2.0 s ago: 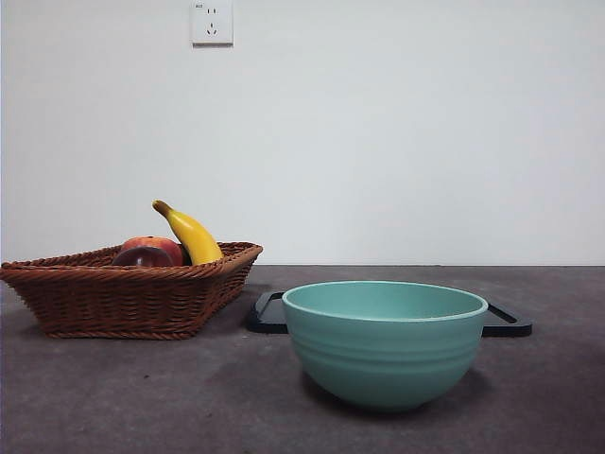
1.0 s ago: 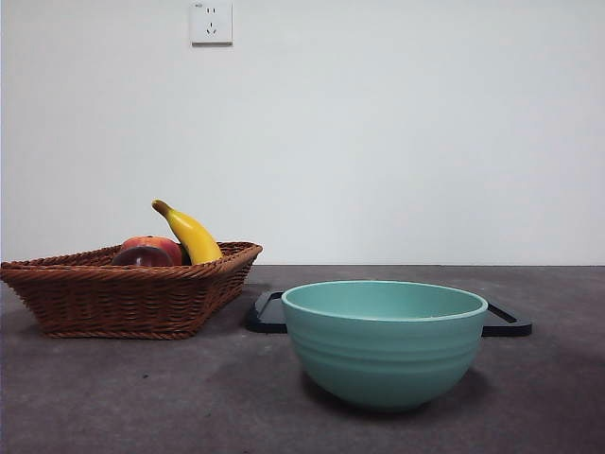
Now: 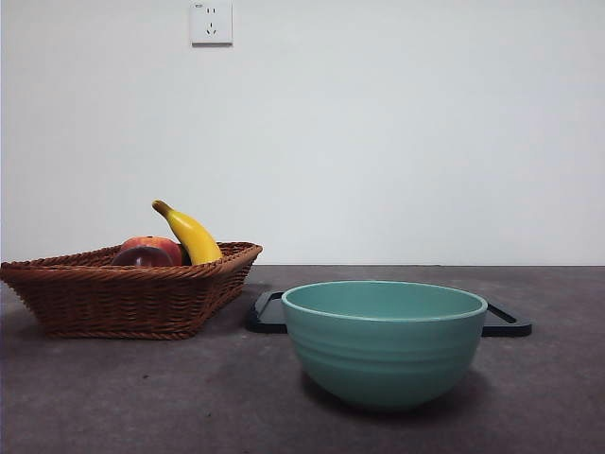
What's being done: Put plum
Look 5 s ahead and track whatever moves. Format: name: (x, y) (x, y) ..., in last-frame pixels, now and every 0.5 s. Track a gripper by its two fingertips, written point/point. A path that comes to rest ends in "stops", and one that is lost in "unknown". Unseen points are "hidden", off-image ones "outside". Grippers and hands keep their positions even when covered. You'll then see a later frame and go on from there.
dark red plum: (142, 276) (142, 276) (142, 276) (142, 276) (142, 276) (142, 276) (142, 276) (146, 256) (163, 167) (271, 85) (365, 220)
left gripper: outside outside outside outside outside (66, 186)/(144, 160) (104, 255)/(174, 243) (116, 266)/(177, 258) (137, 179)/(193, 169) (247, 113)/(303, 73) (333, 235)/(403, 220)

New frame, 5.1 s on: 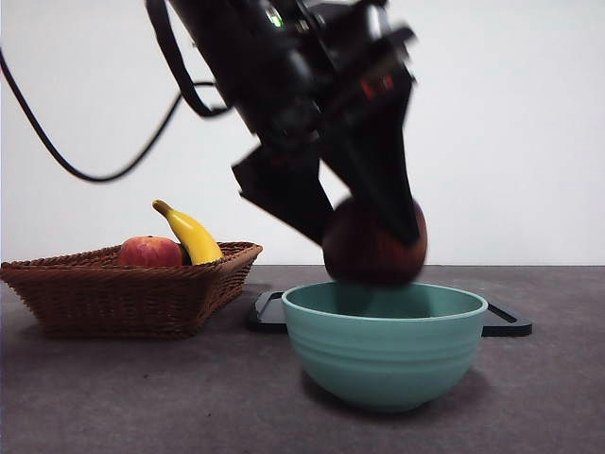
dark red plum: (375, 240) (387, 305) (381, 326) (384, 328) (384, 328) (384, 328) (384, 328) (384, 328) (383, 328) (372, 298) (365, 247)
teal bowl: (385, 345) (383, 345) (382, 345) (384, 345) (384, 345) (384, 345) (384, 345) (384, 345) (383, 345) (371, 313) (364, 258)
left gripper: (342, 253)/(414, 243) (355, 319)/(416, 324) (354, 320)/(430, 331) (342, 124)/(410, 95) (137, 9)/(194, 0) (67, 66)/(83, 60) (53, 78)/(62, 73) stops
right gripper: outside outside outside outside outside outside outside (461, 194)/(519, 231) (420, 306)/(466, 310) (418, 289)/(433, 285) (406, 242)/(418, 241)

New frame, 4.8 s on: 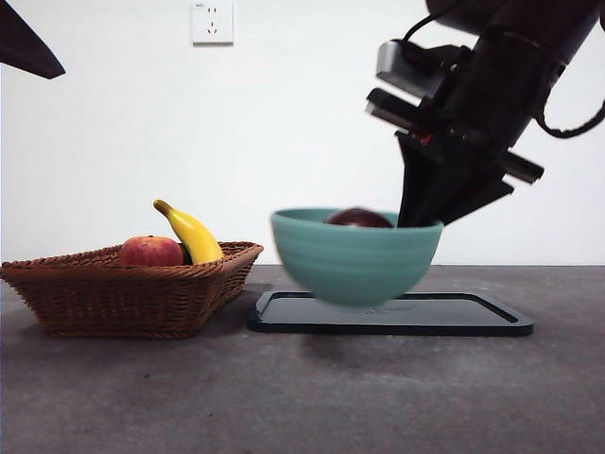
dark red plum: (358, 244) (376, 252) (372, 277) stops
teal bowl: (357, 256) (374, 262) (370, 287) stops
left gripper: (56, 78)/(65, 72) (56, 78)/(65, 72) (56, 78)/(65, 72) (59, 77)/(68, 71) (59, 77)/(68, 71) (59, 77)/(68, 71) (80, 70)/(91, 61) (212, 78)/(240, 27) (326, 168)/(381, 145) (341, 252)/(399, 243) (349, 276)/(405, 271)
right gripper: (402, 239)/(415, 238) (413, 247)/(423, 246) (405, 266)/(428, 274) (441, 91)/(472, 102) outside outside outside outside outside outside outside

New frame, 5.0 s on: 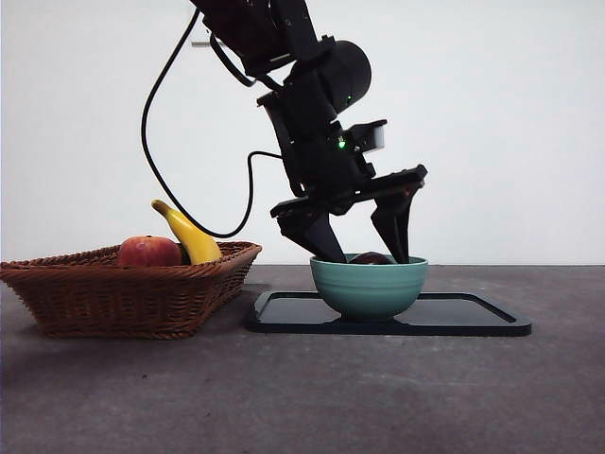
dark red plum: (372, 277) (372, 276) (380, 255) (321, 69) (222, 8) (160, 154) (128, 251) (128, 275) stops
left gripper: (349, 276)/(405, 270) (348, 280)/(404, 274) (356, 259)/(409, 253) (299, 78)/(347, 57) (199, 12)/(249, 0) (136, 152)/(191, 145) (109, 249)/(159, 251) (108, 276)/(160, 282) (101, 211)/(163, 207) (99, 119)/(150, 59) (72, 108)/(115, 12)

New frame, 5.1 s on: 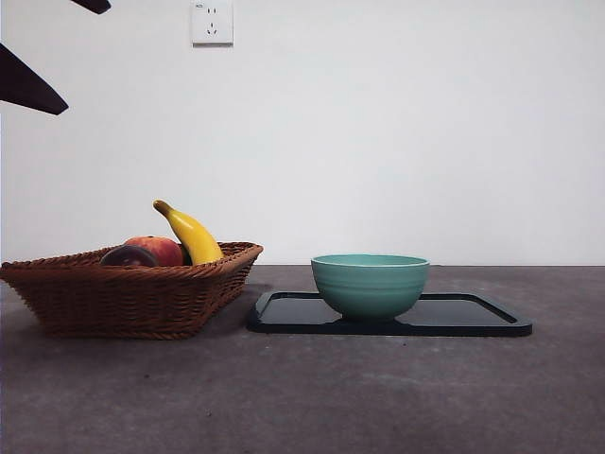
teal bowl: (370, 287) (370, 287) (370, 287) (370, 287) (372, 285) (397, 130) (443, 37) (404, 218) (383, 324) (382, 335) (380, 344)
right gripper: outside (545, 34)/(583, 74) (425, 165)/(471, 184) (397, 266)/(440, 280) (413, 279)/(423, 280) (428, 151)/(439, 157) outside (429, 275)/(447, 273) (426, 306)/(443, 303) (423, 315)/(446, 312) (418, 286)/(456, 288)

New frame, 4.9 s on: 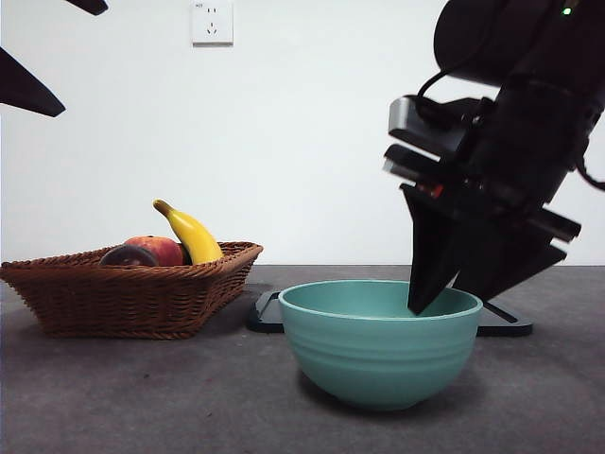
left gripper: (61, 113)/(104, 11) (61, 113)/(104, 11) (53, 117)/(95, 16) (68, 78)/(77, 64) (68, 74)/(75, 64) (66, 64)/(74, 54) outside outside outside outside outside
right gripper: (413, 312)/(452, 311) (452, 104)/(483, 124) (543, 28)/(568, 60) (551, 41)/(562, 49) (549, 40)/(560, 48) (543, 36)/(552, 45) stops

